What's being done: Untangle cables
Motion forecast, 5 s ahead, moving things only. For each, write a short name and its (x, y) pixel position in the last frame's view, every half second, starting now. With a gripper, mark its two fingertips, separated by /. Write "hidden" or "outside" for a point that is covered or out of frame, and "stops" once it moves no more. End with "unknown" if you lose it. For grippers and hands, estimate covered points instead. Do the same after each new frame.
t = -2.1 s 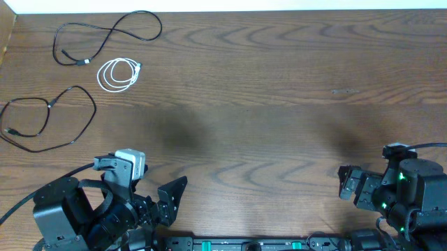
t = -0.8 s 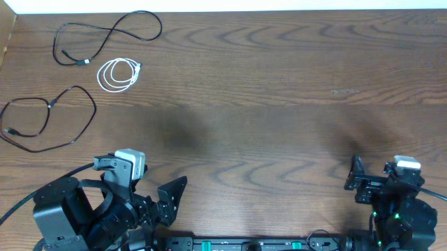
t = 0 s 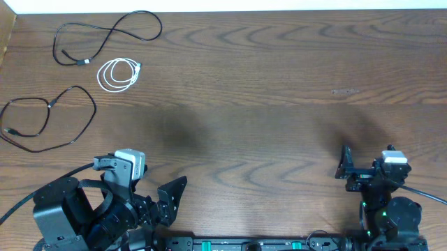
robot's right gripper: (345, 145)/(387, 146) (338, 139)/(378, 139) (338, 138)/(379, 137) (337, 137)/(377, 136) (334, 140)/(374, 139) stops

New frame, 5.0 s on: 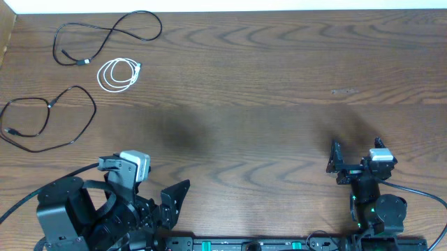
robot's left gripper: (151, 170)/(188, 184) (152, 170)/(189, 189) (153, 167)/(190, 185) (151, 146)/(188, 165) (147, 138)/(183, 152) (134, 137)/(170, 140) (126, 143)/(161, 139) (122, 144)/(158, 140) stops

